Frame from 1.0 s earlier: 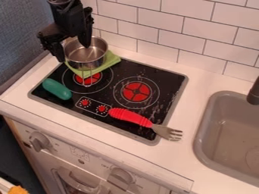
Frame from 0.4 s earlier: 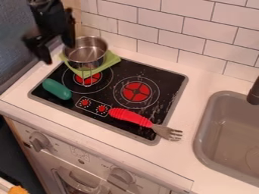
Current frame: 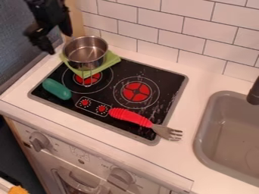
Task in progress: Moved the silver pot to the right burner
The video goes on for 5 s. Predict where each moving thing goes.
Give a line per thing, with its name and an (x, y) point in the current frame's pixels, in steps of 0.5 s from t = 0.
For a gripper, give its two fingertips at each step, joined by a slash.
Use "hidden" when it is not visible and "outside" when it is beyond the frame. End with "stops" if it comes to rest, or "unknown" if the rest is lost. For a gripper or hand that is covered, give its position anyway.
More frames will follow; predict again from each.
silver pot: (85, 53) (85, 53) (86, 52) (90, 52) (90, 52) (93, 50) (116, 50) (150, 60) (166, 77) (164, 78) (163, 79)
black robot gripper: (53, 54)/(70, 36) (64, 60)/(82, 46) (64, 66)/(84, 54) (63, 68)/(82, 59) (72, 66)/(76, 64) (76, 63)/(79, 62) (97, 63)/(100, 61) (129, 71)/(133, 70) (142, 86)/(147, 84) (138, 89)/(150, 86) (129, 85)/(155, 76)

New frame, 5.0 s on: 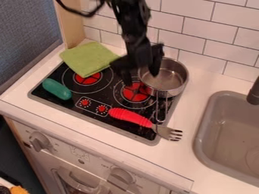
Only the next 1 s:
black robot gripper: (129, 85)/(155, 76) (126, 73)/(153, 62) (123, 60)/(152, 48)

